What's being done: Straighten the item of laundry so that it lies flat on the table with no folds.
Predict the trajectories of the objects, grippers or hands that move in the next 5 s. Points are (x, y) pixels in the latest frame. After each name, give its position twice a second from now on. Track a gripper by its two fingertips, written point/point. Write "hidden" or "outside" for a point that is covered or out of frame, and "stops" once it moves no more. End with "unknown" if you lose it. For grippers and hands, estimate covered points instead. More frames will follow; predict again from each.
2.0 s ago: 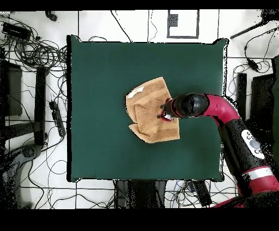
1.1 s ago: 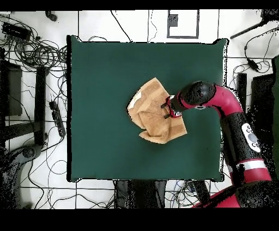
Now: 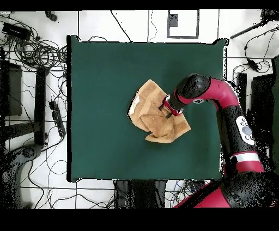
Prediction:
tan towel: (156, 113) (164, 116) (167, 116) (167, 116) (167, 116) (167, 116) (166, 117) (166, 119) stops
gripper: (167, 117)/(161, 111) (179, 122)/(174, 115) (194, 123)/(192, 114) (183, 120)/(184, 111) (148, 115)/(152, 108) (130, 104)/(136, 98) (133, 109)/(140, 105) (133, 116)/(141, 115) (133, 116)/(141, 114) (135, 117)/(138, 116) (135, 117)/(135, 117)

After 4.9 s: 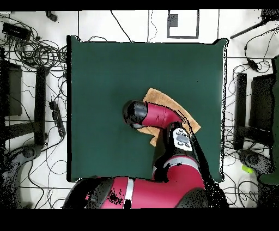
gripper: (135, 117)/(135, 117) (135, 117)/(135, 117) (135, 116)/(135, 116) (133, 114)/(133, 114) (133, 114)/(133, 114) (133, 113)/(133, 113) stops

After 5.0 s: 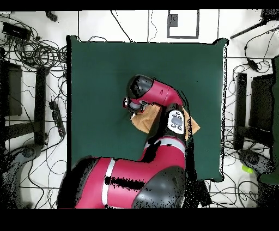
tan towel: (164, 120) (164, 120) (164, 120) (164, 120) (164, 120) (164, 120) (164, 120) (164, 119) (163, 118) (162, 116) (157, 110)
gripper: (133, 111)/(133, 111) (133, 111)/(133, 111) (133, 111)/(133, 111) (133, 111)/(133, 111) (133, 110)/(133, 110) (133, 110)/(133, 110) (133, 110)/(133, 110) (133, 110)/(133, 110) (133, 110)/(133, 110) (130, 105)/(130, 105) (134, 93)/(134, 93)

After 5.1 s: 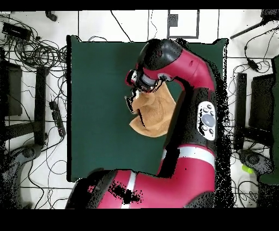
tan towel: (156, 109) (155, 102) (157, 101) (157, 102) (157, 104) (157, 105) (156, 104) (157, 105) (161, 105) (167, 103) (168, 102)
gripper: (136, 90)/(136, 90) (158, 82)/(158, 82) (169, 78)/(169, 78) (159, 79)/(159, 79) (152, 78)/(153, 79) (148, 74)/(155, 79) (143, 70)/(150, 75) (142, 76)/(149, 80) (159, 91)/(167, 94) (187, 95)/(196, 98) (185, 94)/(194, 96)

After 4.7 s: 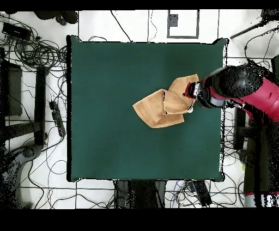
tan towel: (168, 102) (168, 102) (168, 102) (168, 102) (168, 102) (168, 102) (168, 102) (169, 102) (171, 102) (171, 103) (174, 106)
gripper: (189, 95)/(198, 97) (180, 92)/(189, 94) (164, 86)/(173, 87) (163, 92)/(171, 92) (165, 103)/(173, 104) (154, 101)/(162, 101) (135, 103)/(143, 103) (144, 104)/(152, 103) (156, 107)/(164, 107) (155, 106)/(163, 106) (158, 111)/(166, 110)

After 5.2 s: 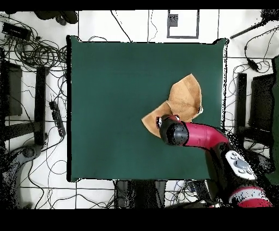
tan towel: (176, 108) (180, 113) stops
gripper: (162, 117)/(170, 116) (174, 135)/(182, 134) (183, 143)/(191, 143) (177, 147)/(185, 146) (172, 144)/(179, 143) (178, 142)/(184, 142) (159, 133)/(167, 132) (132, 129)/(140, 126) (134, 137)/(141, 135) (148, 145)/(155, 142) (154, 143)/(161, 141)

